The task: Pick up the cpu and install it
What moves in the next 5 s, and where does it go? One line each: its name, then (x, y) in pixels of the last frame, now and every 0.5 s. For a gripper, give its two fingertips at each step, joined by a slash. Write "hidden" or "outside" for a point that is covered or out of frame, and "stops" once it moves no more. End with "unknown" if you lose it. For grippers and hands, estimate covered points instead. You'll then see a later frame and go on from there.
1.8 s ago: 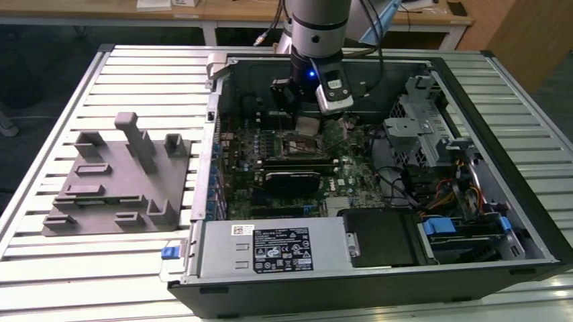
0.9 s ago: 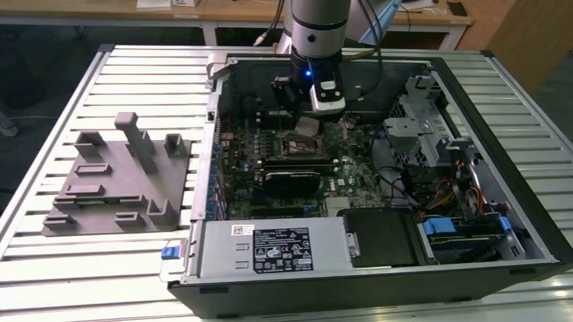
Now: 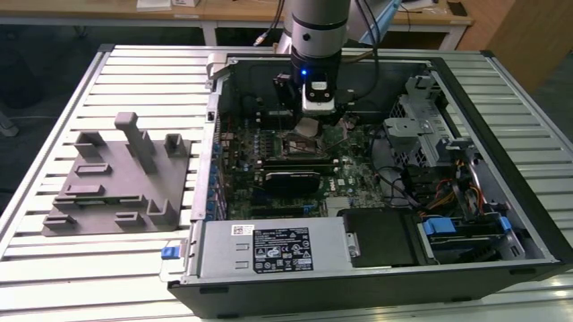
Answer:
gripper: (318, 141)/(298, 133) (318, 142)/(299, 133) (317, 143)/(299, 133) (317, 144)/(300, 133) (316, 145)/(301, 133) (315, 146)/(302, 133) (315, 147)/(302, 133) (314, 148)/(303, 133) stops

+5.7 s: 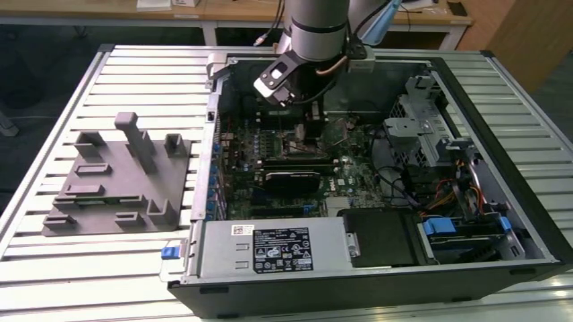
square silver CPU: (305, 131) (305, 131) (305, 132) (305, 133) (304, 135) (303, 136) (301, 138) stops

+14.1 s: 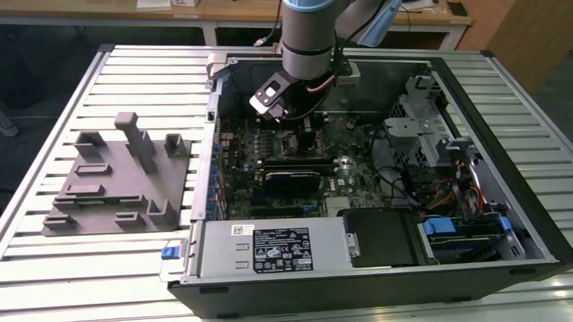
gripper: (302, 159)/(299, 141) (302, 158)/(299, 141) (303, 156)/(300, 139) (303, 153)/(300, 135) (303, 150)/(300, 132) (303, 150)/(300, 132) (303, 149)/(300, 134) (302, 146)/(301, 138) (302, 142)/(302, 142) stops

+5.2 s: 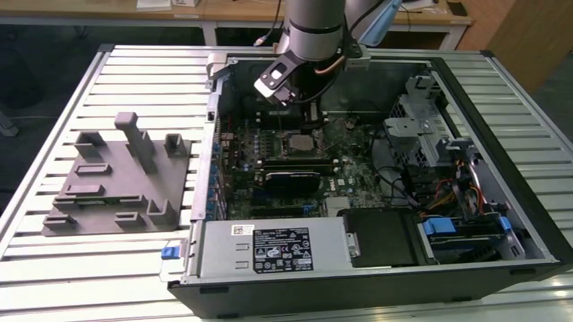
gripper: (306, 141)/(306, 141) (306, 137)/(306, 137) (307, 134)/(307, 134) (307, 133)/(307, 133) (307, 133)/(307, 133) (307, 133)/(307, 133) (307, 131)/(307, 131) (307, 131)/(307, 131) (308, 131)/(308, 131) (310, 131)/(310, 131) (313, 131)/(313, 131)

